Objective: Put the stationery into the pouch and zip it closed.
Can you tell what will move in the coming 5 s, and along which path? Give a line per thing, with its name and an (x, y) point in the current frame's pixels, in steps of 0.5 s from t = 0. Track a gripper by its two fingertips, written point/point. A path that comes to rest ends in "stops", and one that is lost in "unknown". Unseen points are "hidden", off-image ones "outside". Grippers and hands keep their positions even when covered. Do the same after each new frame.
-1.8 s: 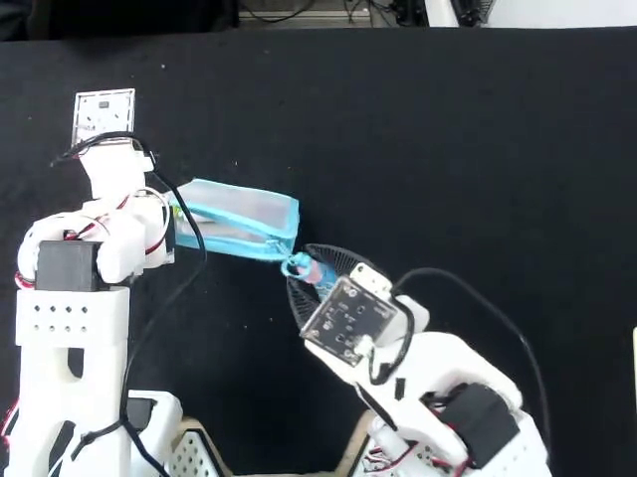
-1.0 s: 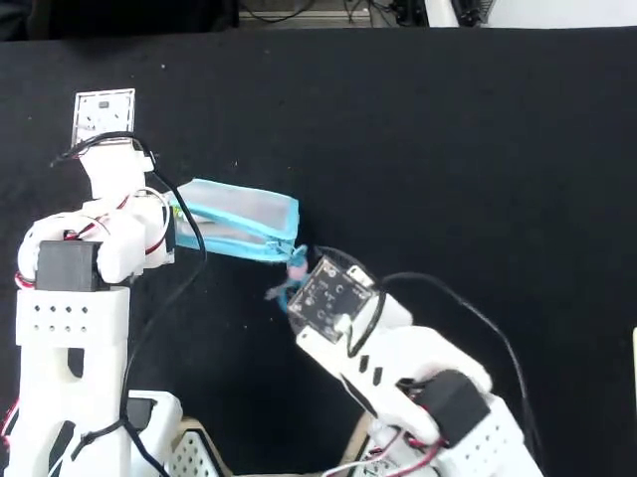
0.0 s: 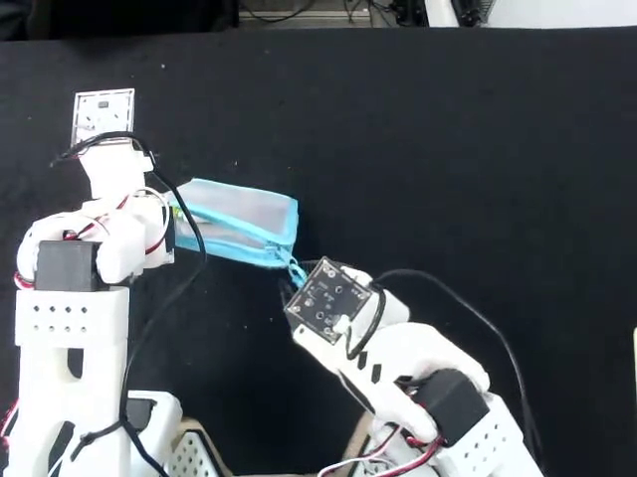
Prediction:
translucent blue-trimmed zip pouch: (225, 223) (225, 222) (225, 222) (225, 222) (225, 222) (225, 222) (226, 219) (219, 196) (210, 195) (219, 197) (215, 184)
left gripper: (156, 207)/(165, 209) (156, 207)/(165, 209) (156, 207)/(165, 209) (156, 207)/(165, 209) (156, 207)/(165, 209) (156, 207)/(165, 209) (156, 206)/(165, 208) (139, 177)/(177, 176) (122, 173)/(171, 176) (143, 202)/(188, 212) (161, 197)/(202, 198)
right gripper: (281, 280)/(298, 262) (282, 274)/(298, 261) (282, 279)/(299, 264) (277, 277)/(294, 263) (277, 275)/(294, 261) (279, 270)/(295, 259) (301, 251)/(309, 242) (294, 216)/(303, 205) (284, 192)/(293, 182) (282, 183)/(291, 173) (256, 231)/(265, 220)

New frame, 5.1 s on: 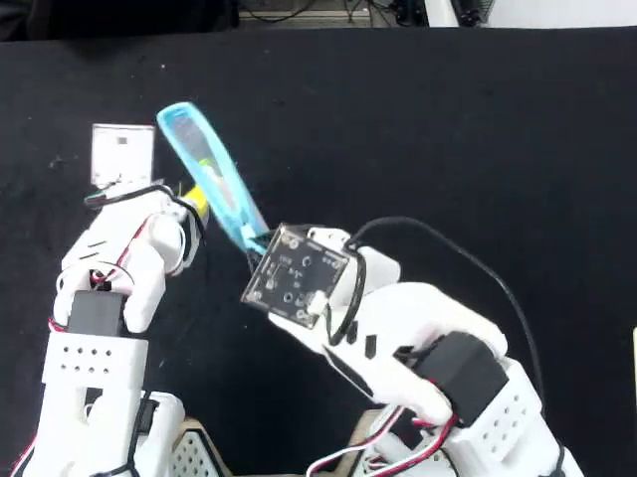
translucent blue-trimmed zip pouch: (211, 179) (202, 194) (202, 193) (204, 167) (205, 164) (204, 167) (202, 167) (204, 167) (200, 173) (201, 175) (208, 182)
left gripper: (160, 188)/(202, 185) (156, 213)/(201, 217) (206, 259)/(256, 279) (163, 217)/(221, 226) (147, 211)/(204, 222) (149, 214)/(205, 225) (150, 214)/(205, 225) (151, 215)/(207, 225) (190, 225)/(238, 249) (177, 208)/(223, 223) (188, 217)/(201, 222)
right gripper: (247, 247)/(256, 236) (250, 233)/(259, 221) (250, 233)/(259, 221) (250, 233)/(259, 221) (237, 266)/(257, 236) (215, 268)/(237, 230) (210, 246)/(223, 227) (228, 241)/(241, 222) (230, 236)/(243, 218) (228, 235)/(241, 215) (226, 225)/(238, 205)

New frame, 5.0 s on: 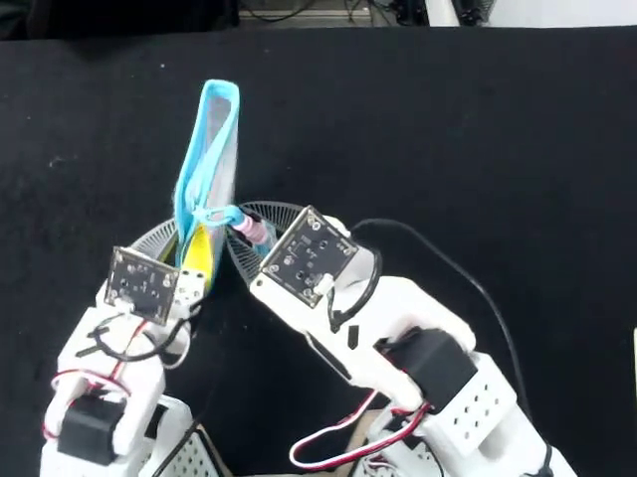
translucent blue-trimmed zip pouch: (208, 182) (213, 190) (217, 198) (223, 201) (228, 201) (228, 200) (229, 201) (232, 206) (217, 200) (127, 151) (169, 143)
left gripper: (188, 217)/(201, 222) (191, 225)/(204, 232) (195, 234)/(207, 241) (197, 237)/(209, 245) (198, 237)/(210, 245) (198, 237)/(210, 245) (199, 237)/(211, 245) (198, 240)/(210, 247) (189, 242)/(202, 248) (116, 185)/(135, 189) (172, 149)/(191, 154)
right gripper: (226, 225)/(238, 205) (248, 201)/(263, 181) (271, 178)/(288, 157) (290, 148)/(308, 130) (304, 120)/(322, 107) (303, 119)/(321, 104) (307, 115)/(324, 99) (318, 130)/(337, 115) (330, 159)/(374, 137) (383, 219)/(405, 214) (377, 256)/(395, 251)

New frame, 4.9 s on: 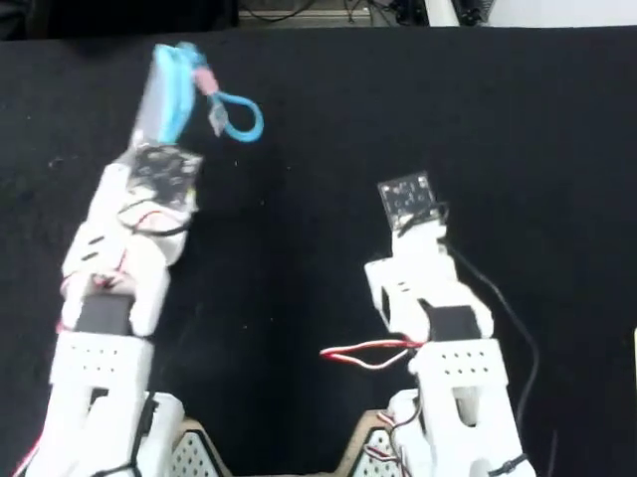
translucent blue-trimmed zip pouch: (159, 127) (210, 207) (224, 213) (230, 216) stops
left gripper: (155, 139)/(168, 142) (237, 189)/(281, 204) (221, 183)/(271, 192) (170, 227)/(199, 232) (149, 277)/(160, 280) (155, 291)/(165, 293) stops
right gripper: (378, 254)/(396, 249) (374, 263)/(390, 258) (374, 265)/(389, 260) (374, 264)/(390, 260) (384, 270)/(397, 267) (393, 284)/(404, 282) (396, 292)/(406, 291) (397, 301)/(407, 299) stops

